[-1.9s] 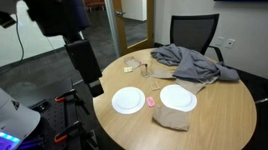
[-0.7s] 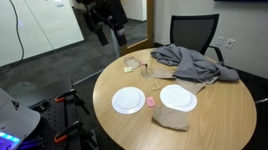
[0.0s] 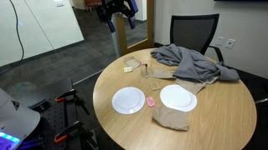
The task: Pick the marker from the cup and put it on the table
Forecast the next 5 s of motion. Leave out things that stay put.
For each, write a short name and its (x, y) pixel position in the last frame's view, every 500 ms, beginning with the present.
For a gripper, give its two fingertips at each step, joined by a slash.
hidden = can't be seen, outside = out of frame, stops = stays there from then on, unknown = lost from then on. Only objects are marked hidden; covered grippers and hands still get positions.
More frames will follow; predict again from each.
black and grey marker: (146, 70) (146, 70) (146, 70) (146, 70) (146, 70) (146, 70) (146, 70) (146, 70) (147, 67) (147, 64) (145, 48)
gripper: (133, 28)/(115, 31) (135, 30)/(117, 33) (138, 37)/(122, 40) (145, 45)/(130, 48) (147, 53)/(133, 55) (150, 58)/(136, 60) (151, 61)/(140, 63) (151, 63)/(143, 64) (149, 65)/(147, 65) (149, 60)/(146, 60) (146, 44)/(144, 45)

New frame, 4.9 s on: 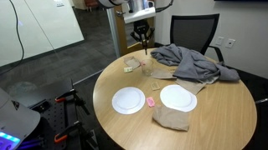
black and grey marker: (145, 48) (139, 46) (130, 55) (130, 63) (130, 69) (136, 70) (133, 67) (129, 66) (129, 65) (128, 66) (128, 72)
gripper: (147, 46)/(144, 47) (140, 42)/(137, 43) (130, 53)/(127, 53) (130, 63)/(127, 63) (129, 69)/(126, 69) (133, 69)/(130, 69) (130, 65)/(128, 65) (124, 64)/(122, 64) (124, 64)/(122, 64) (121, 64)/(120, 64) (118, 70)/(117, 70)

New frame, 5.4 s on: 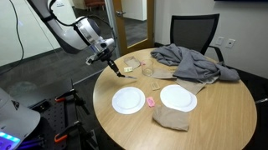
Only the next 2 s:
black and grey marker: (128, 77) (128, 84) stops
gripper: (120, 76)/(119, 75) (122, 78)/(120, 76) (122, 70)/(118, 68) (119, 63)/(114, 61) (115, 54)/(109, 52)

